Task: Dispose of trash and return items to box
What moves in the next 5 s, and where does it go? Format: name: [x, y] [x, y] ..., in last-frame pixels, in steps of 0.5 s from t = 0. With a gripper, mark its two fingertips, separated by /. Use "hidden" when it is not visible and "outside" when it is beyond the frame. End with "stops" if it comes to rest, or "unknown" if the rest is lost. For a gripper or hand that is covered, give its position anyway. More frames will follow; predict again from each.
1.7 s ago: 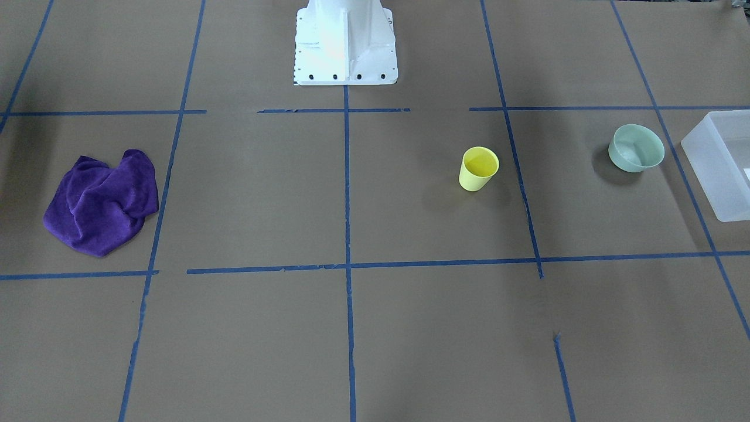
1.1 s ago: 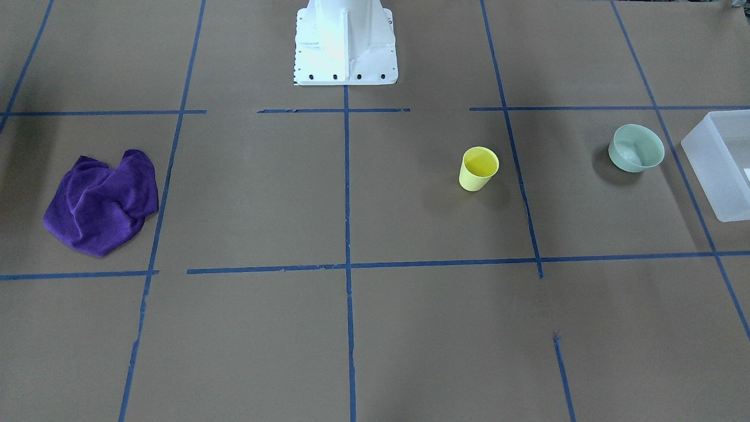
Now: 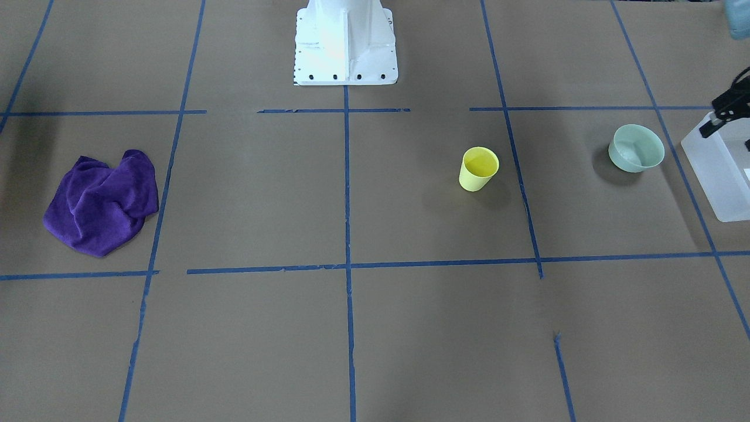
yellow cup: [478, 169] [478, 169] [478, 169] [478, 169] [478, 169] [507, 166] [548, 162] [582, 158] hidden hidden hidden
robot's left gripper: [743, 148]/[701, 135] [587, 156]/[546, 147] [524, 172]/[485, 167] [518, 174]/[483, 171] [510, 171]/[478, 168] [496, 169]/[477, 167] [491, 164]/[490, 164] [616, 158]/[615, 158] outside outside outside
robot's right gripper: outside outside outside outside outside outside outside outside [60, 168]/[21, 184] [86, 174]/[48, 187] [88, 174]/[50, 186]

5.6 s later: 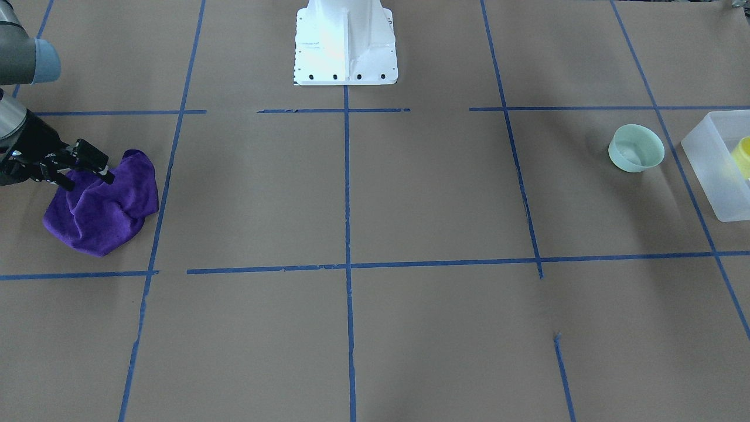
robot's left gripper: outside outside outside outside/[727, 158] [701, 169]/[674, 162] [690, 169]/[662, 164] [689, 159]/[661, 157] [667, 145]/[641, 146] [639, 147]/[613, 148] [627, 152]/[602, 153] [624, 153]/[603, 155]
robot's right gripper: [106, 188]/[67, 195] [111, 199]/[73, 202] [99, 204]/[84, 205] [65, 190]/[64, 190] outside outside outside outside outside outside outside

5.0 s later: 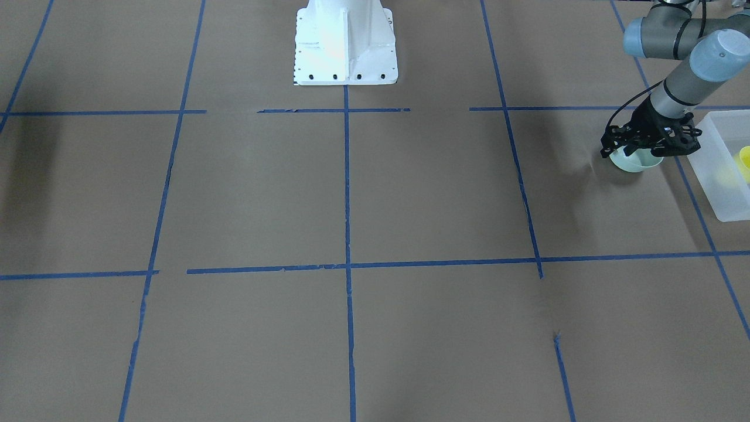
pale green bowl: [635, 148] [635, 148] [653, 155] [671, 163] hidden hidden hidden hidden hidden hidden hidden
robot's left gripper: [624, 153]/[603, 155] [616, 157]/[610, 157] [615, 156]/[613, 156] [732, 162]/[731, 162] outside outside outside outside outside outside/[749, 141] outside

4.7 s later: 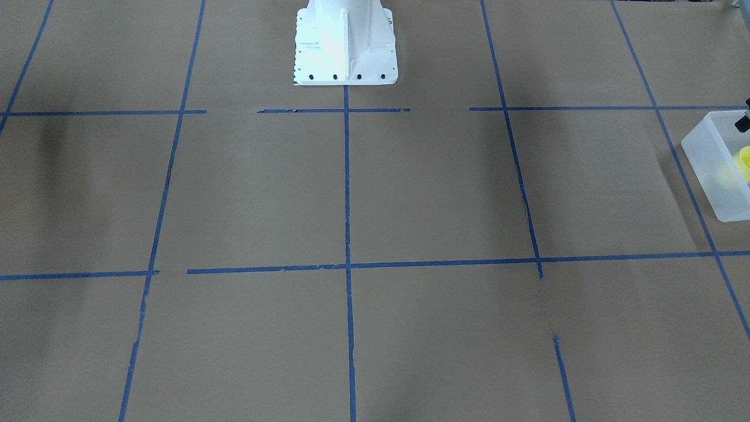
robot's left gripper: outside/[739, 130] outside outside/[737, 122] outside outside outside outside outside outside outside outside

